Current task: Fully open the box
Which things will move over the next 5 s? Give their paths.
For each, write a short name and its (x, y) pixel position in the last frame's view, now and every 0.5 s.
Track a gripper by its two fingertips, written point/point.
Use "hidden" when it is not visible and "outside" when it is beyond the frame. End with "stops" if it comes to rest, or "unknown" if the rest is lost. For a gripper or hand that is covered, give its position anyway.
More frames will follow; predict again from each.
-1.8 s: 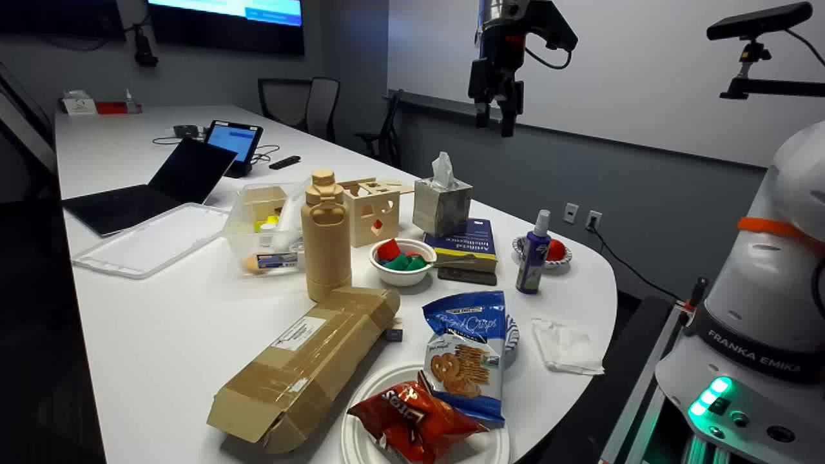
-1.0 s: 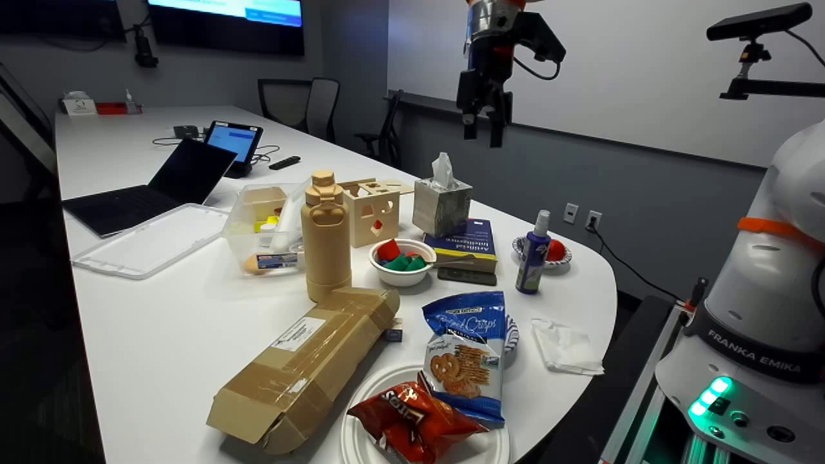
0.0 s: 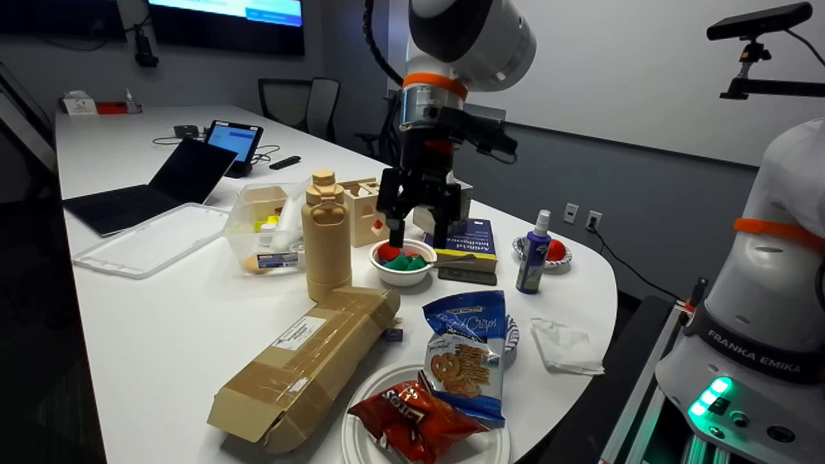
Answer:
gripper: (439, 248)/(400, 249) (438, 296)/(391, 299) (423, 335)/(375, 336) (404, 339)/(356, 337) (393, 354)/(344, 350) (391, 353)/(344, 346) (386, 355)/(338, 347) (380, 347)/(332, 338) (376, 338)/(330, 327) (373, 329)/(328, 316) (365, 322)/(320, 309)

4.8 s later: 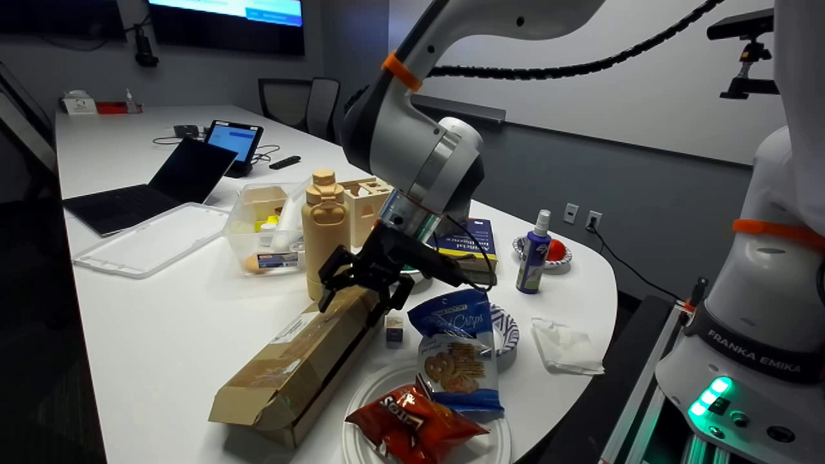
brown cardboard box: (302, 363) (299, 361) (297, 358) (292, 356) (284, 356) (272, 360) (270, 362) (260, 359) (250, 358) (238, 365) (240, 374)
white foam sheet: hidden hidden hidden (281, 335) (274, 333) (260, 340) (256, 346) (239, 339) (227, 339) (219, 349) (230, 363)
black power adapter with cable: hidden hidden (313, 358) (311, 357) (306, 358) (296, 362) (291, 361) (291, 361) (291, 361) (295, 361) (306, 359)
gripper: (368, 324)/(323, 312) (360, 316)/(315, 303) (350, 301)/(305, 288) (340, 290)/(294, 277) (326, 282)/(279, 274) (309, 285)/(260, 282) (299, 289)/(249, 294) (275, 269)/(220, 272) (256, 267)/(198, 272) (237, 289)/(175, 303) (219, 310)/(155, 333)

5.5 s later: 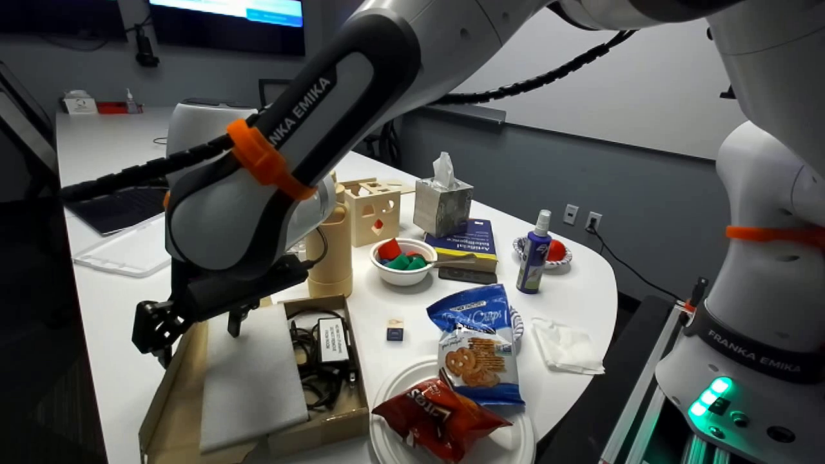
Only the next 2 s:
brown cardboard box: (251, 384) (271, 393) (273, 394) (272, 393) (269, 386)
white foam sheet: (253, 376) (272, 387) (275, 391) (273, 388) (271, 377)
black power adapter with cable: (322, 357) (335, 357) stops
blue pretzel crisps bag: (477, 344) (494, 341) stops
red Doritos bag: (438, 418) (459, 414) stops
white paper plate: (452, 421) (473, 418) stops
blue patterned paper bowl: (485, 330) (479, 317) stops
gripper: (230, 333)/(168, 362) (250, 352)/(191, 383) (255, 366)/(198, 400) (253, 365)/(195, 398) (252, 327)/(194, 356)

